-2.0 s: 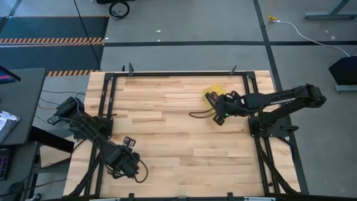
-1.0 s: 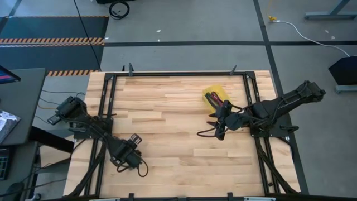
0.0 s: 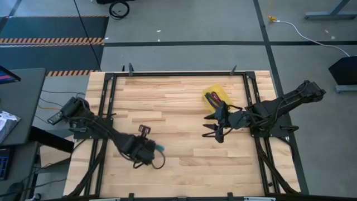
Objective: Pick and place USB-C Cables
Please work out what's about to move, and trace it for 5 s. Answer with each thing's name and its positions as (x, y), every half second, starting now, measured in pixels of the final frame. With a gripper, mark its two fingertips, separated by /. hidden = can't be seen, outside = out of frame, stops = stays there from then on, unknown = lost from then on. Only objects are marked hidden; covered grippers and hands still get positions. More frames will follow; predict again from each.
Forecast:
teal coiled USB-C cable: (153, 145) (180, 114) (189, 112) (191, 111) (191, 110) (192, 109) hidden hidden hidden hidden hidden
robot's left gripper: (146, 142)/(146, 142) (175, 113)/(175, 113) (189, 111)/(189, 111) (189, 111)/(189, 111) (189, 110)/(189, 112) (179, 109)/(179, 113) (165, 120)/(164, 124) (164, 129)/(164, 133) (163, 134)/(162, 138) stops
robot's right gripper: (203, 125)/(204, 118) (209, 116)/(211, 109) (204, 110)/(207, 102) (200, 115)/(203, 103) (196, 111)/(197, 109) (206, 103)/(206, 102) (219, 95)/(219, 95) (219, 97)/(219, 96) (214, 92)/(214, 92) (214, 94)/(214, 94) (217, 97)/(218, 96)

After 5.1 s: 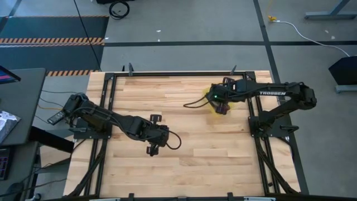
teal coiled USB-C cable: hidden (223, 99) (222, 99) (222, 99) (222, 99) (219, 101) (204, 106) (190, 111) (183, 117) (180, 119) (178, 119)
yellow plastic container: (218, 101) (219, 101) (219, 101) (219, 101) (219, 101) (217, 103) (203, 109) (191, 116) (185, 122) (181, 124) (178, 124)
robot's left gripper: (162, 133)/(162, 137) (164, 133)/(163, 136) (163, 134)/(163, 138) (161, 141)/(161, 145) (160, 147)/(160, 151) (160, 149)/(159, 153) (160, 149)/(159, 153) (159, 150)/(159, 154) (158, 144)/(158, 148) (154, 144)/(154, 147) (153, 145)/(153, 147)
robot's right gripper: (219, 96)/(219, 96) (223, 97)/(223, 97) (220, 98)/(220, 97) (214, 98)/(216, 93) (210, 106)/(213, 101) (210, 108)/(212, 103) (203, 114)/(203, 114) (189, 129)/(189, 129) (184, 135)/(184, 135) (180, 137)/(180, 137) (179, 136)/(179, 136)

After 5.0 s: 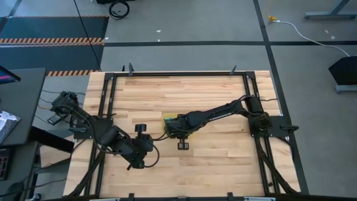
robot's left gripper: (153, 145)/(153, 147) (153, 145)/(153, 147) (153, 145)/(153, 148) (154, 140)/(154, 143) (165, 138)/(164, 140) (172, 123)/(172, 123) (157, 112)/(157, 112) (144, 119)/(144, 119) (142, 124)/(142, 124) stops
robot's right gripper: (179, 136)/(179, 136) (178, 136)/(178, 136) (176, 136)/(176, 135) (176, 137)/(176, 132) (189, 132)/(189, 126) (206, 124)/(206, 123) (216, 117)/(216, 116) (220, 121)/(220, 121) (219, 125)/(219, 125) (219, 126)/(219, 126) (219, 123)/(219, 122)

